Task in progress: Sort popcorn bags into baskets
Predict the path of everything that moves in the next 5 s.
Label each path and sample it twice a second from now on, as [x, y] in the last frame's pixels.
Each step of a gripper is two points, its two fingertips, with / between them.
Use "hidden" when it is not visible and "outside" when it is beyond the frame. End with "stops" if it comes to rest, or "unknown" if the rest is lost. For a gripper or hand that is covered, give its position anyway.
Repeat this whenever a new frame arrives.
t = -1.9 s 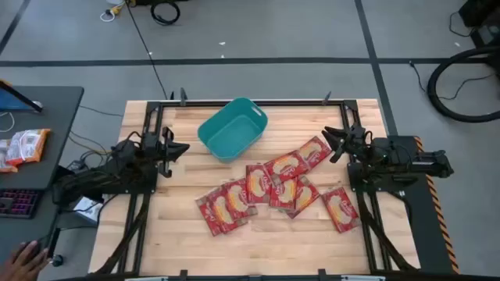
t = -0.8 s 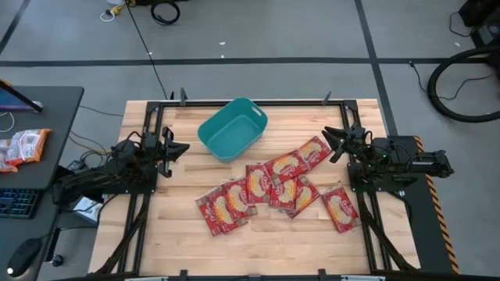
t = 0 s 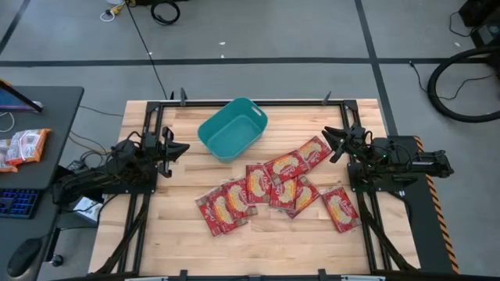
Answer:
robot's left gripper: [189, 146]/[189, 146] [189, 146]/[189, 146] [189, 145]/[189, 146] [180, 142]/[180, 142] [193, 151]/[193, 152] [212, 159]/[212, 163] [225, 177]/[224, 185] [228, 190]/[225, 200] [234, 197]/[228, 208] [234, 199]/[228, 206] [230, 202]/[230, 203]
robot's right gripper: [322, 131]/[324, 127] [322, 131]/[324, 127] [324, 127]/[327, 124] [329, 124]/[330, 121] [320, 132]/[321, 127] [303, 145]/[304, 140] [297, 158]/[298, 153] [298, 164]/[298, 159] stops

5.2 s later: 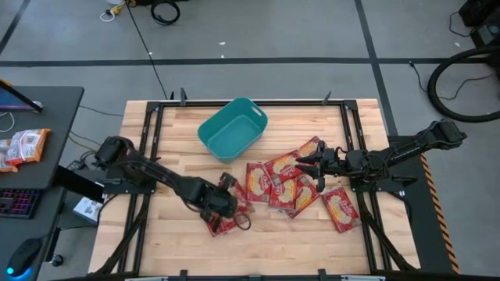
red popcorn bag: [236, 195] [239, 159] [237, 122] [228, 126] [230, 137] hidden [230, 137] stops
red popcorn bag: [284, 190] [284, 190] [284, 190] [284, 190] [284, 190] [284, 190] [284, 190] [284, 190] [284, 190] [280, 191] [269, 185]
robot's left gripper: [230, 197]/[230, 197] [236, 162]/[236, 163] [233, 124]/[234, 125] [226, 122]/[227, 123] [230, 120]/[235, 126] [247, 153]/[245, 163] [249, 191]/[245, 200] [271, 199]/[269, 209] [279, 198]/[276, 212] [277, 198]/[275, 204] [263, 189]/[263, 190]

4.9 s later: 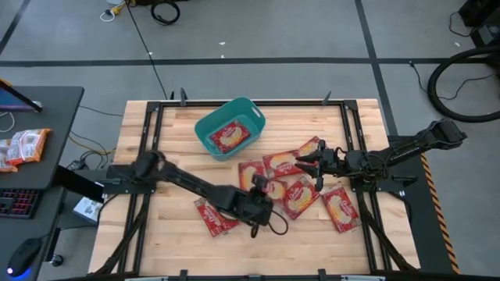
teal plastic basket: [230, 128] [230, 128] [230, 128] [224, 123] [221, 122] stops
red popcorn bag: [230, 137] [230, 137] [230, 137] [224, 133] hidden hidden [220, 130] stops
red popcorn bag: [273, 194] [253, 151] [237, 128] [227, 129] [224, 128] stops
robot's left gripper: [267, 194]/[266, 195] [247, 152]/[247, 153] [239, 130]/[239, 131] [227, 126]/[226, 127] [215, 121]/[212, 129] [241, 139]/[241, 148] [251, 155]/[251, 165] [251, 174]/[250, 185] [234, 197]/[232, 208] [223, 207]/[217, 217] [221, 203]/[214, 214]
robot's right gripper: [294, 164]/[295, 158] [294, 164]/[295, 158] [294, 166]/[295, 160] [295, 168]/[295, 163] [295, 168]/[295, 162] [295, 168]/[295, 162] [294, 167]/[295, 162] [288, 171]/[289, 165] [282, 173]/[284, 167] [279, 164]/[281, 158] [278, 163]/[280, 158]

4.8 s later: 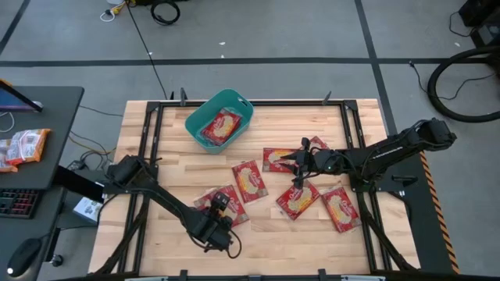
red popcorn bag: [228, 207] [230, 206] [235, 203] [233, 201] [233, 149] [224, 121] [217, 124] stops
robot's left gripper: [222, 204]/[215, 215] [222, 201]/[216, 211] [224, 205]/[224, 206] [224, 198]/[224, 198] [227, 152]/[227, 152] [215, 125]/[215, 125] [215, 120]/[219, 124] [246, 140]/[246, 149] [242, 165]/[239, 173] [246, 177]/[241, 188] [248, 182]/[242, 190]

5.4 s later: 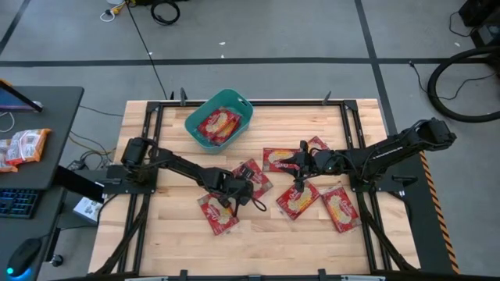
red popcorn bag: [252, 180] [251, 179] [244, 155] [226, 123] [217, 124] stops
robot's left gripper: [245, 186]/[244, 187] [246, 180]/[246, 180] [246, 150]/[246, 150] [220, 115]/[220, 115] [215, 112]/[217, 115] [239, 137]/[239, 146] [234, 187]/[231, 196] [227, 199]/[223, 207] [222, 194]/[220, 200] [225, 196]/[222, 203] [217, 186]/[216, 191]
robot's right gripper: [278, 168]/[279, 162] [278, 169]/[279, 163] [279, 165]/[280, 159] [279, 166]/[280, 161] [279, 166]/[280, 161] [279, 167]/[280, 162] [279, 171]/[280, 165] [276, 174]/[278, 169] [283, 179]/[283, 170] [283, 176]/[283, 164] [285, 171]/[286, 162]

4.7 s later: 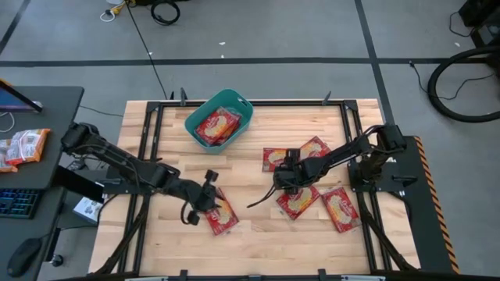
red popcorn bag: [283, 160] [283, 160] [272, 157] [254, 150] [234, 137] [220, 128] [215, 124] stops
robot's left gripper: [225, 200]/[223, 207] [211, 178]/[210, 182] [207, 174]/[206, 178] [208, 168]/[207, 173] [197, 179]/[196, 184] [191, 176]/[189, 180] [186, 175]/[184, 180] [186, 175]/[184, 180] [186, 175]/[184, 180] [187, 183]/[184, 188] [188, 171]/[187, 175]
robot's right gripper: [284, 174]/[284, 163] [285, 170]/[286, 163] [281, 167]/[281, 166] [258, 157]/[258, 156] [241, 143]/[241, 142] [229, 132]/[228, 131] [223, 121]/[222, 119] [231, 127]/[229, 120] [253, 143]/[252, 135] [274, 148]/[274, 140] [290, 155]/[291, 147]

